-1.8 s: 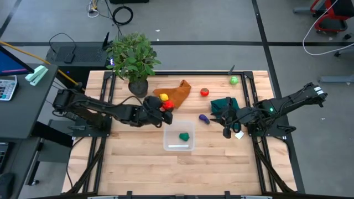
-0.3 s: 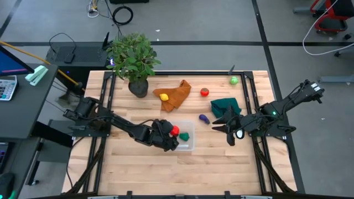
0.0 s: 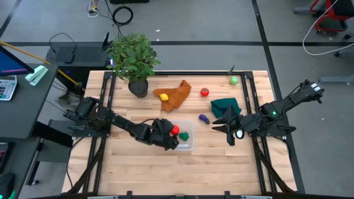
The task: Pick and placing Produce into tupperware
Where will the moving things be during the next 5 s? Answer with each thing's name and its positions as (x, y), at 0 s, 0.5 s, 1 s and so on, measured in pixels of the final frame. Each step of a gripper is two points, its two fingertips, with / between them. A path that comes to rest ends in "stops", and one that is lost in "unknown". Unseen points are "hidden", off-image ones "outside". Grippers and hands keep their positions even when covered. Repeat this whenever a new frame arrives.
robot's left gripper: (172, 126)/(178, 134) (172, 126)/(178, 133) (172, 125)/(180, 134) (173, 124)/(180, 132) (178, 112)/(186, 120) (171, 106)/(180, 110) (169, 107)/(179, 109) (171, 108)/(180, 109) (168, 112)/(175, 111) (166, 109)/(173, 106) (162, 103)/(172, 98)

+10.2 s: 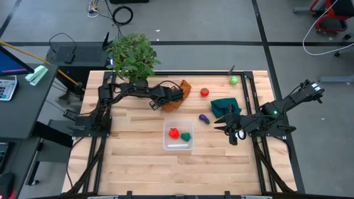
robot's left gripper: (162, 99)/(168, 95) (165, 101)/(171, 97) (171, 98)/(176, 97) (170, 97)/(174, 96) (163, 99)/(171, 95) (161, 101)/(171, 97) (160, 99)/(169, 95) (160, 100)/(170, 96) (161, 100)/(169, 97) (162, 99)/(168, 96) (165, 102)/(171, 99)

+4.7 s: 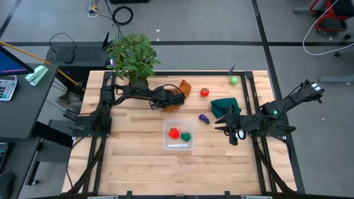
yellow lemon: hidden (168, 94) (172, 101) (178, 113) (182, 123) (183, 122) hidden hidden hidden (185, 132) (185, 132)
robot's left gripper: (162, 100)/(169, 97) (166, 99)/(172, 97) (172, 99)/(179, 98) (178, 118)/(185, 117) (180, 125)/(186, 125) (181, 123)/(188, 124) (184, 121)/(190, 124) (180, 124)/(187, 128) (179, 128)/(185, 133) (179, 128)/(187, 133) (184, 123)/(191, 126)

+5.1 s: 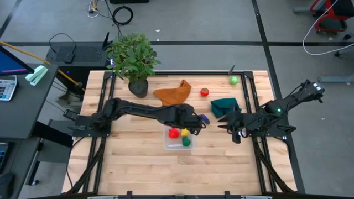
robot's left gripper: (185, 120)/(191, 124) (181, 126)/(185, 128) (173, 128)/(173, 129) (161, 126)/(161, 126) (164, 134)/(164, 134) (170, 119)/(170, 119) (172, 118)/(173, 119) (175, 113)/(176, 113) stops
robot's right gripper: (218, 125)/(218, 122) (224, 118)/(224, 115) (220, 110)/(221, 107) (216, 103)/(218, 100) (217, 97)/(219, 95) (221, 96)/(223, 95) (225, 89)/(230, 88) (227, 82)/(233, 81) (221, 76)/(230, 75) (221, 71)/(231, 70) (228, 74)/(237, 73)

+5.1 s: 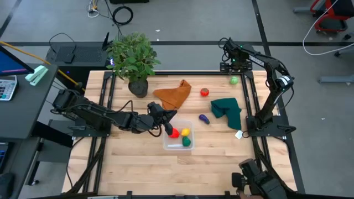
light green cabbage: (234, 81) (234, 81) (234, 81) (234, 81) (234, 81) (232, 81) (229, 81) (223, 81) (216, 87) (210, 103) hidden
robot's left gripper: (176, 112)/(177, 112) (177, 111)/(177, 111) (177, 111)/(178, 112) (177, 111)/(177, 111) (177, 111)/(177, 111) (177, 111)/(178, 112) (177, 111)/(177, 111) (177, 111)/(177, 111) (178, 115)/(179, 115) (176, 123)/(176, 123) (171, 127)/(172, 128)
robot's right gripper: (229, 73)/(238, 73) (228, 75)/(237, 75) (229, 79)/(238, 79) (231, 79)/(240, 79) (230, 80)/(238, 80) (229, 80)/(235, 81) (226, 82)/(232, 81) (220, 81)/(226, 81) (213, 87)/(219, 85) (204, 103)/(210, 100) (197, 124)/(202, 120)

